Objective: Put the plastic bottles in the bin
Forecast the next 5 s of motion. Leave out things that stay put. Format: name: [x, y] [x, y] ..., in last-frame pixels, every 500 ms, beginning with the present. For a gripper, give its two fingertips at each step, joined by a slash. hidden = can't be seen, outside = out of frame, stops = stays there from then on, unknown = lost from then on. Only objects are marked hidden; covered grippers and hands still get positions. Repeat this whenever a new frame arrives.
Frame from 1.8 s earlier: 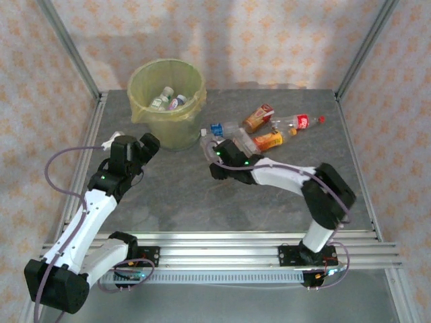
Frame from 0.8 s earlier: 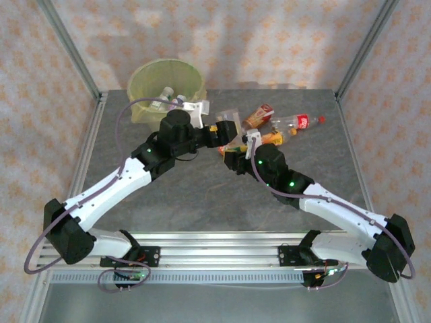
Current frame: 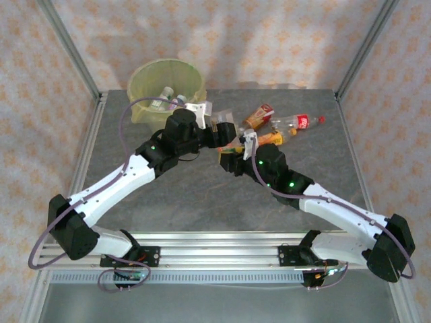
clear bottle with green label: [225, 134] [223, 133] [187, 99] [180, 97] [174, 95] [168, 97] [164, 101] [161, 103] stops
robot's left gripper: [219, 130]/[236, 128] [219, 127]/[230, 126] [181, 89]/[194, 87] [151, 65]/[165, 62] [155, 76]/[171, 73] [151, 77]/[173, 74] [138, 82]/[165, 74] [142, 119]/[164, 107] [133, 125]/[155, 111] stops
robot's right gripper: [221, 153]/[228, 150] [218, 154]/[230, 149] [216, 150]/[239, 144] [217, 149]/[242, 147] [223, 150]/[246, 150] [225, 151]/[245, 150] [223, 151]/[241, 148] [222, 156]/[240, 152] [223, 161]/[240, 156] [221, 162]/[234, 158] [221, 164]/[233, 160]

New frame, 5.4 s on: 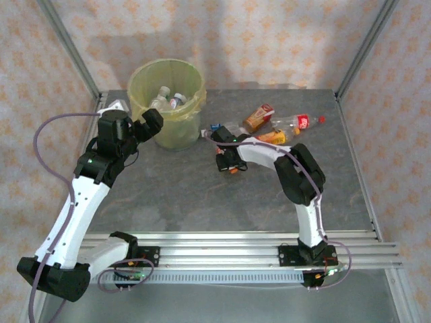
clear bottle with red label and orange cap: [223, 153] [224, 145] [228, 138] [233, 131] [230, 130] [226, 129] [198, 107] [160, 66] [155, 74] [155, 88] [155, 93]
robot's left gripper: [134, 128]/[155, 114] [141, 129]/[162, 116] [190, 128]/[212, 123] [212, 123]/[233, 121] [222, 121]/[235, 120] [222, 120]/[231, 120] [194, 99]/[205, 99] [147, 46]/[161, 45] [144, 59]/[155, 58] [144, 76]/[155, 75] [137, 77]/[158, 77]
robot's right gripper: [223, 166]/[234, 163] [223, 157]/[234, 155] [227, 149]/[238, 146] [224, 146]/[234, 143] [219, 145]/[228, 142] [216, 146]/[228, 142] [215, 147]/[236, 141] [223, 141]/[246, 139] [226, 141]/[251, 141] [233, 139]/[258, 141] [242, 138]/[267, 142]

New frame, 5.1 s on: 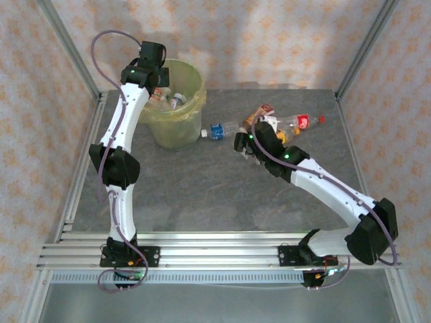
square clear bottle with white label: [247, 145] [247, 145] [249, 144] [249, 142] [248, 143] [247, 142] [242, 133] [234, 119] [232, 110] [226, 110] [226, 108]
robot's left gripper: [138, 77]/[159, 76] [136, 80]/[163, 77] [140, 104]/[167, 97] [136, 113]/[161, 103] [137, 113]/[162, 103] [139, 114]/[164, 104] [158, 116]/[181, 108] [191, 113]/[209, 111] [211, 114]/[224, 115] [222, 109]/[232, 110] [222, 106]/[228, 108]
robot's right gripper: [242, 138]/[268, 141] [246, 139]/[271, 142] [245, 143]/[268, 144] [240, 150]/[259, 149] [241, 153]/[255, 152] [245, 153]/[257, 152] [240, 145]/[251, 144] [227, 131]/[234, 130] [226, 123]/[230, 121] [219, 124]/[222, 123] [220, 123]/[222, 122]

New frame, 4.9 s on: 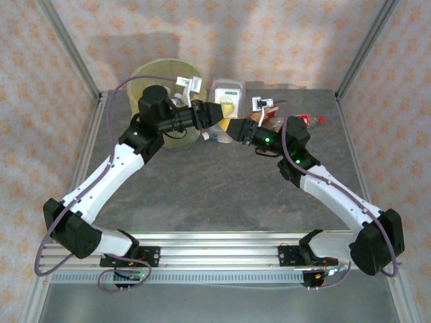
square clear bottle with white label: [227, 108] [221, 106] [185, 65] [164, 65] [164, 74] [164, 80] [164, 80] [163, 81] [169, 88] [175, 92] [177, 92]
robot's left gripper: [223, 106]/[229, 108] [213, 103]/[221, 105] [171, 64]/[185, 65] [149, 57]/[164, 59] [147, 74]/[160, 78] [141, 75]/[161, 82] [134, 73]/[149, 77] [147, 75]/[160, 77] [166, 79]/[181, 81] [145, 69]/[165, 70] [115, 91]/[146, 85]
robot's right gripper: [220, 123]/[222, 122] [222, 128]/[231, 126] [227, 133]/[242, 134] [232, 134]/[250, 137] [231, 133]/[250, 137] [231, 133]/[251, 137] [232, 134]/[252, 138] [231, 134]/[251, 138] [232, 132]/[252, 137] [234, 127]/[256, 132] [224, 120]/[246, 129]

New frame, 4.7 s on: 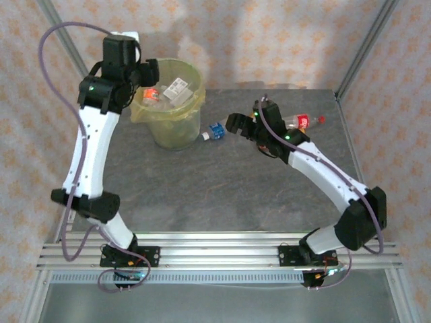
clear bottle with blue label: [221, 128] [221, 128] [221, 128] [222, 129] [225, 134] [232, 142] [235, 135] [236, 131] [229, 134] [228, 133] [216, 122]
robot's left gripper: [128, 67]/[150, 66] [113, 104]/[143, 95] [107, 111]/[137, 101] [110, 110]/[139, 100] [113, 110]/[142, 100] [123, 110]/[151, 101] [176, 110]/[202, 108] [204, 114]/[228, 115] [215, 115]/[237, 116] [225, 115]/[236, 115] [213, 104]/[225, 105]
robot's right gripper: [231, 122]/[253, 129] [221, 121]/[242, 130] [215, 121]/[234, 131] [213, 124]/[230, 133] [217, 132]/[228, 136] [227, 144]/[238, 147] [227, 135]/[238, 136] [225, 130]/[235, 129] [218, 134]/[226, 131] [216, 132]/[224, 130] [212, 132]/[228, 126]

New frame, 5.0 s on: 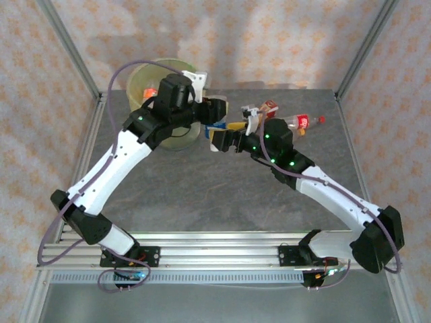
clear bottle with blue label: [216, 122] [162, 77] [155, 70] [159, 83] [160, 87] [159, 89] [156, 90] [154, 90] [153, 90] [153, 90] hidden
robot's left gripper: [213, 103]/[224, 105] [152, 56]/[166, 55] [144, 47]/[158, 49] [143, 63]/[163, 69] [143, 65]/[166, 72] [137, 66]/[155, 71] [127, 67]/[142, 71] [122, 66]/[141, 69] [117, 69]/[146, 67] [125, 74]/[155, 70] [127, 77]/[156, 72]
robot's right gripper: [212, 132]/[228, 126] [220, 132]/[241, 128] [236, 127]/[260, 129] [256, 124]/[280, 133] [268, 130]/[290, 143] [269, 131]/[290, 144] [268, 126]/[287, 139] [266, 125]/[284, 139] [266, 134]/[283, 146] [271, 144]/[283, 152] [277, 153]/[287, 161]

